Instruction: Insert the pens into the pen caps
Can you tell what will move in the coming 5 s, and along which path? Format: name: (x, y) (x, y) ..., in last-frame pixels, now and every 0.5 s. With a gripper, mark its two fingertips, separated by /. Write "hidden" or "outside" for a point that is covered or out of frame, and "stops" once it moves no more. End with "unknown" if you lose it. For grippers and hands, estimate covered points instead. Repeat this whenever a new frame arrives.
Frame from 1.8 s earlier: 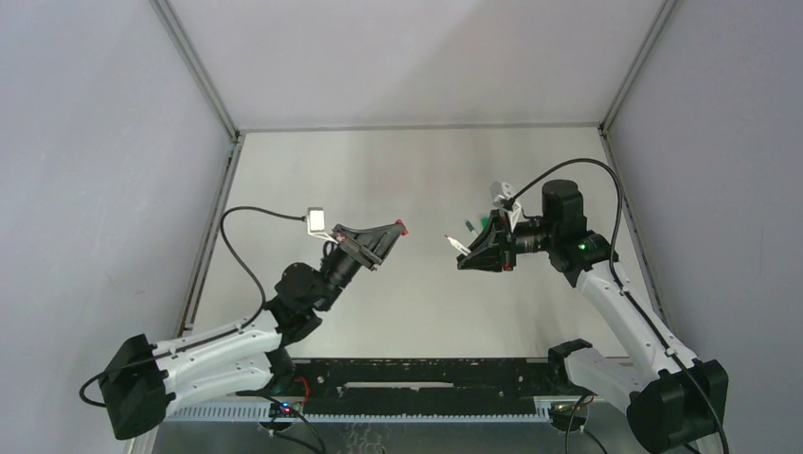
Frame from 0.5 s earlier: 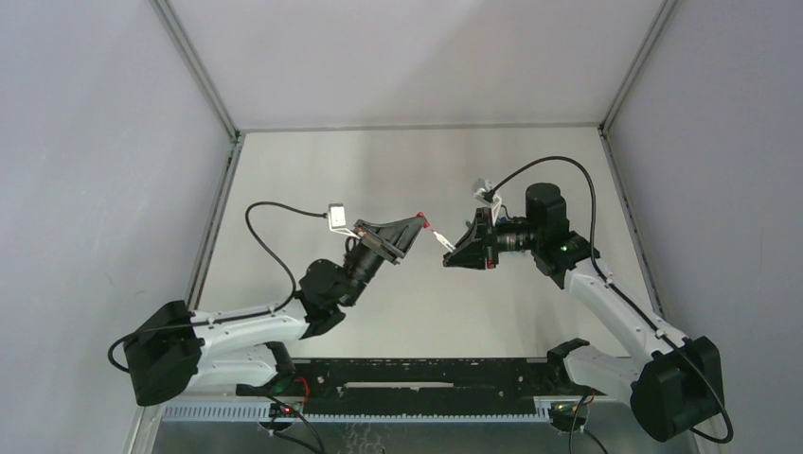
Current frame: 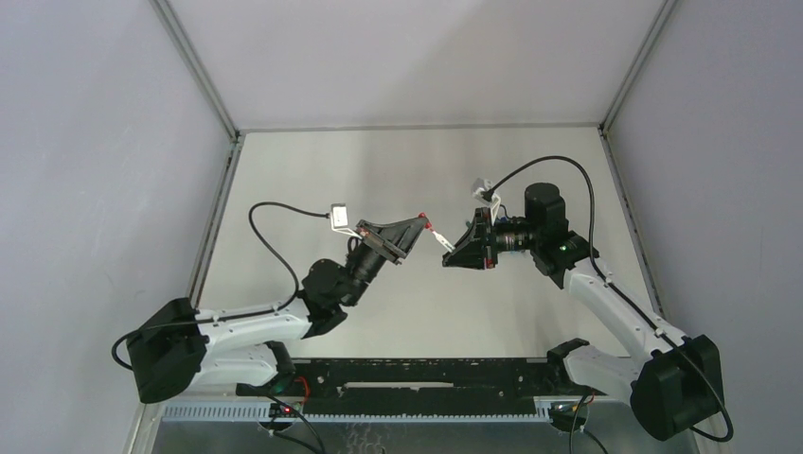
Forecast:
red pen cap: (425, 221) (427, 221) (428, 221) (428, 221) (431, 220) (437, 218) (439, 216) (439, 219) (439, 232) (439, 239) (439, 240)
robot's left gripper: (423, 218)/(423, 218) (425, 219)/(425, 219) (426, 219)/(426, 219) (427, 219)/(427, 219) (429, 219)/(429, 219) (435, 218)/(435, 218) (441, 221)/(443, 221) (427, 229)/(435, 231) (400, 225)/(414, 237) (418, 220)/(430, 227) (433, 225)/(440, 227)

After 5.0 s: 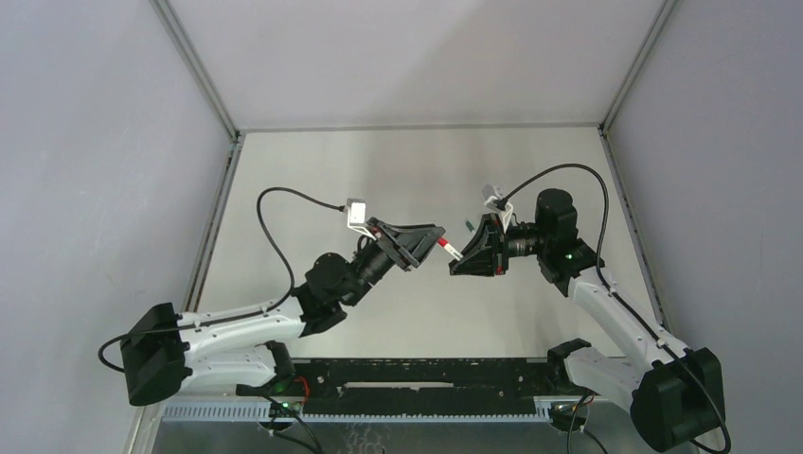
white pen with red tip: (458, 256) (458, 256) (469, 261) (474, 267) (476, 270) (474, 264) (468, 249) (465, 241) (468, 245) (473, 245) (474, 247)
red pen cap: (439, 240) (440, 240) (463, 237) (464, 244) (467, 247) (461, 244) (451, 233) (450, 224) (453, 229) (461, 229) (462, 232)
robot's left gripper: (434, 225)/(441, 228) (443, 229)/(443, 229) (468, 232)/(468, 232) (471, 242)/(472, 242) (475, 243)/(476, 243) (465, 251)/(465, 251) (426, 263)/(440, 272) (400, 271)/(416, 279) (397, 271)/(412, 278) stops
robot's right gripper: (450, 270)/(450, 266) (450, 270)/(450, 266) (457, 274)/(457, 270) (464, 280)/(463, 277) (467, 275)/(467, 272) (464, 283)/(463, 280) (459, 262)/(459, 258) (456, 246)/(459, 243) (464, 253)/(468, 251) (471, 254)/(475, 252) (472, 255)/(477, 252)

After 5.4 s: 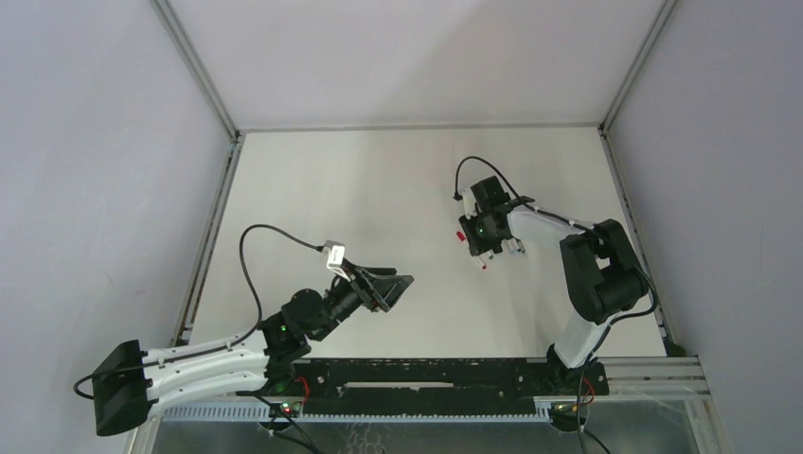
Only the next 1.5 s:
robot's left gripper: (395, 269)/(411, 276) (377, 242)/(394, 245) (297, 200)/(318, 191) (266, 194)/(297, 190)
robot's right gripper: (472, 253)/(478, 250) (493, 221)/(506, 214) (544, 172)/(586, 157) (576, 140)/(630, 129)

